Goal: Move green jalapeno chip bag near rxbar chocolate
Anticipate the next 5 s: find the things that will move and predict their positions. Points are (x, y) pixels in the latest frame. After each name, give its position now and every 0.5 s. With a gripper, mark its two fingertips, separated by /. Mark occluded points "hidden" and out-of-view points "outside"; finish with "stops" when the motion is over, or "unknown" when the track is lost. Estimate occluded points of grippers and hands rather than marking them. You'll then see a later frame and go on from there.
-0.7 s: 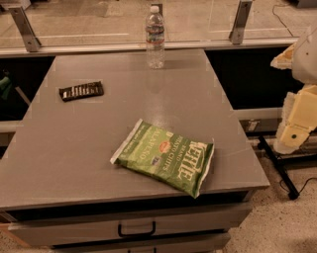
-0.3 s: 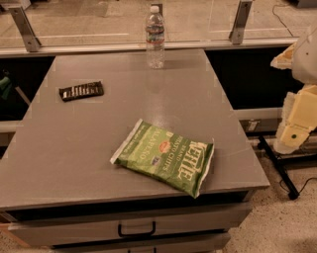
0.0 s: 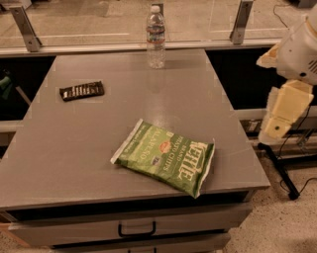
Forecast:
green jalapeno chip bag: (165, 157) (165, 157) (165, 157) (165, 157) (165, 157) (165, 157) (161, 159) (163, 149) (177, 118) (188, 89) (179, 86)
robot gripper with yellow fingers: (266, 141)/(258, 63) (243, 139)/(235, 69) (225, 148)/(219, 82) (210, 162)/(207, 98) (195, 176)/(194, 114) (182, 181)/(186, 127) (175, 171)/(179, 141) (176, 150)/(178, 138) (190, 114)/(191, 109) (200, 84)/(201, 80) (191, 81)/(192, 77)

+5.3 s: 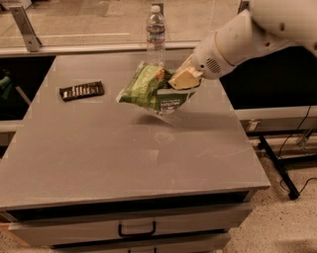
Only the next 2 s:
green jalapeno chip bag: (157, 89) (139, 90) (131, 91) (129, 92) (129, 97)
robot gripper with yellow fingers: (169, 83)/(170, 80) (151, 84)/(152, 81) (141, 85)/(142, 82) (136, 86)/(141, 77) (129, 91)/(146, 63)

